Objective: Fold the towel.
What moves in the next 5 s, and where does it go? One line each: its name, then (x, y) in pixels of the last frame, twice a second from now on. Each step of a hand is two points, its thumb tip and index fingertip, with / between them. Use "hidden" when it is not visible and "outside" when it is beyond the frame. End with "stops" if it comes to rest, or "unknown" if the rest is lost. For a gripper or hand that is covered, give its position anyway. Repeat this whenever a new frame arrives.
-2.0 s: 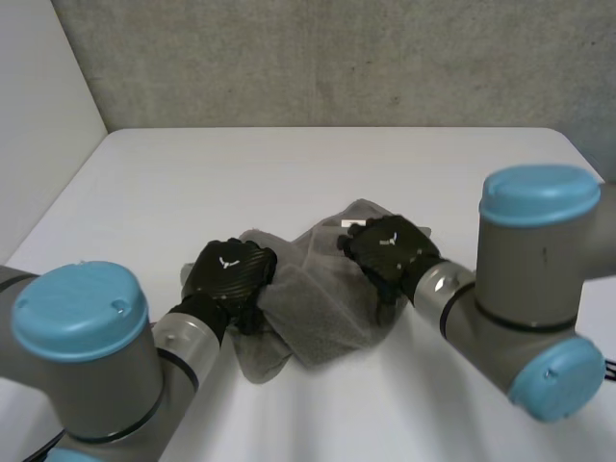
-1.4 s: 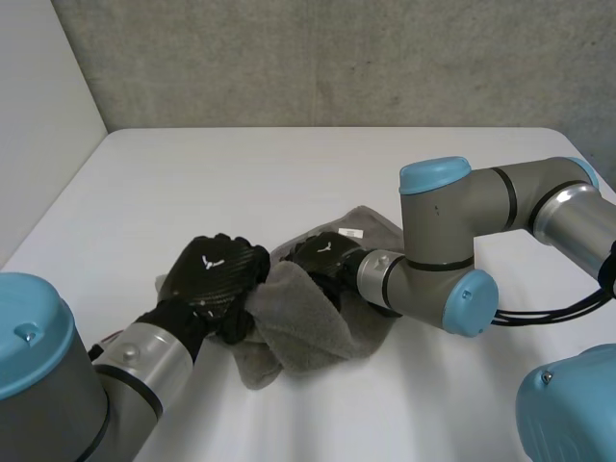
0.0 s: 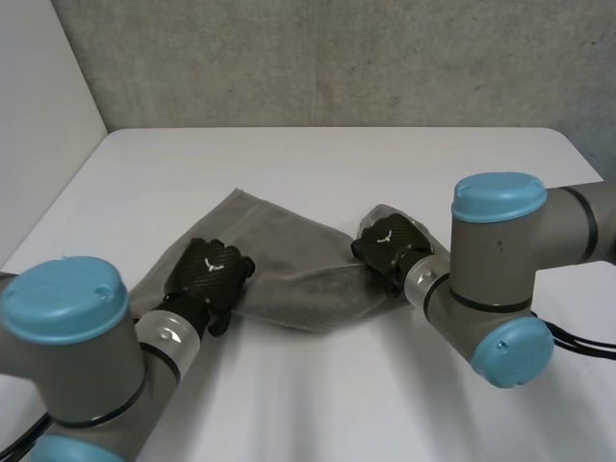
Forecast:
gray towel: (279, 271) (276, 285) (274, 291) (274, 291) (274, 291) (273, 294) (283, 297) (276, 212) (294, 177) (312, 235) (320, 250)
left robot hand: (217, 331)/(245, 281) (188, 300)/(208, 247) (163, 302)/(177, 250) (169, 359)/(180, 318) (163, 320)/(177, 307) (192, 349)/(204, 319) (199, 359)/(217, 325) (192, 223)/(201, 193) (185, 186)/(196, 162) (182, 253)/(195, 226) (173, 272)/(186, 242)
right robot hand: (391, 292)/(358, 259) (404, 266)/(368, 229) (403, 255)/(370, 207) (393, 280)/(346, 252) (392, 266)/(353, 241) (405, 262)/(367, 235) (410, 274)/(373, 247) (406, 156)/(385, 121) (405, 184)/(382, 154) (417, 242)/(382, 201) (424, 259)/(389, 211)

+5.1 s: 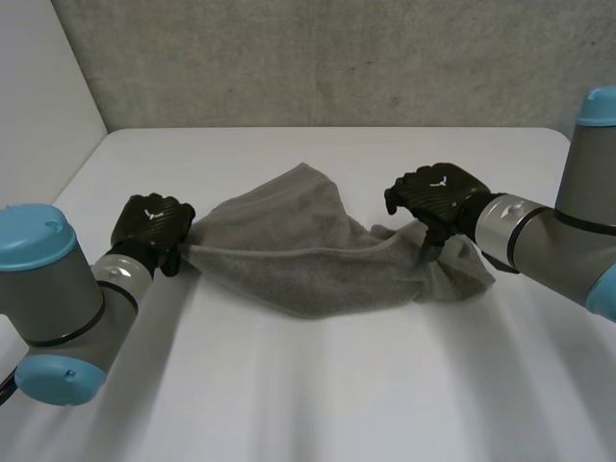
gray towel: (321, 250) (311, 234) (300, 218) (296, 215) (300, 233) (305, 250) (302, 247) (300, 244) (297, 241) stops
left robot hand: (170, 272)/(184, 242) (169, 268)/(182, 237) (168, 263)/(181, 232) (166, 266)/(180, 235) (163, 281)/(178, 249) (160, 295)/(177, 263) (159, 296)/(177, 263) (159, 296)/(176, 263) (160, 297)/(177, 265) (161, 302)/(179, 270) (152, 305)/(169, 272)
right robot hand: (424, 260)/(391, 212) (424, 255)/(394, 214) (424, 251)/(397, 216) (431, 261)/(402, 225) (447, 291)/(407, 243) (463, 321)/(413, 262) (465, 318)/(424, 268) (467, 314)/(434, 275) (471, 307)/(445, 276) (484, 292)/(459, 259) (499, 288)/(475, 253)

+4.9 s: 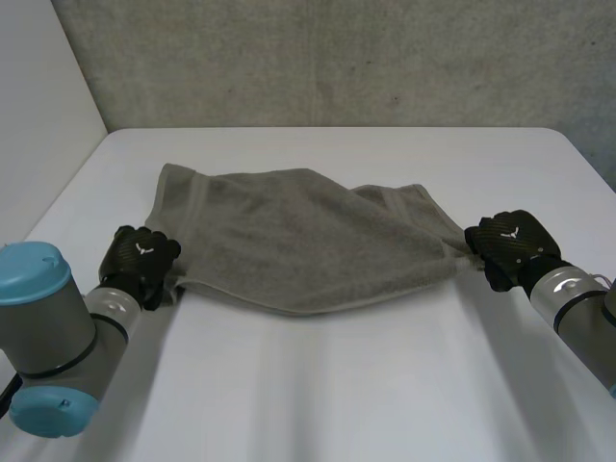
gray towel: (297, 240) (297, 237) (297, 234) (301, 228) (320, 208) (324, 185) (316, 102) (325, 229) (319, 267) (328, 267) (328, 267)
left robot hand: (152, 307)/(170, 273) (150, 298)/(165, 265) (148, 288)/(159, 257) (138, 265)/(149, 232) (99, 186)/(118, 141) (116, 122)/(135, 84) (121, 71)/(134, 50) (157, 275)/(178, 242) (123, 250)/(147, 212) (178, 237)/(196, 206) (166, 222)/(184, 182)
right robot hand: (499, 288)/(475, 253) (499, 288)/(475, 253) (499, 288)/(475, 253) (510, 271)/(485, 234) (560, 182)/(530, 140) (532, 117)/(507, 81) (521, 76)/(500, 50) (487, 279)/(456, 246) (526, 272)/(490, 237) (496, 263)/(470, 236) (515, 208)/(494, 146)

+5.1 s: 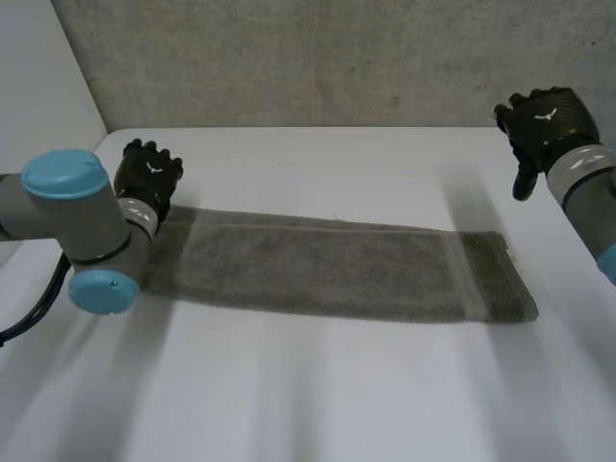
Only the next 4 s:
gray towel: (327, 267) (327, 267) (327, 266) (374, 273) (369, 277) (338, 277) (338, 277) (332, 279) (309, 279)
left robot hand: (161, 219)/(178, 176) (170, 263)/(188, 189) (171, 269)/(190, 194) (169, 259)/(186, 183) (171, 257)/(189, 181) (177, 261)/(195, 185) (184, 266)/(204, 190) (185, 264)/(206, 188) (182, 244)/(197, 162)
right robot hand: (521, 195)/(501, 123) (507, 320)/(475, 259) (507, 314)/(483, 279) (515, 231)/(496, 200) (422, 242)/(394, 208) (314, 305)/(273, 264) (419, 326)/(389, 281) (425, 304)/(399, 262) (315, 321)/(275, 279)

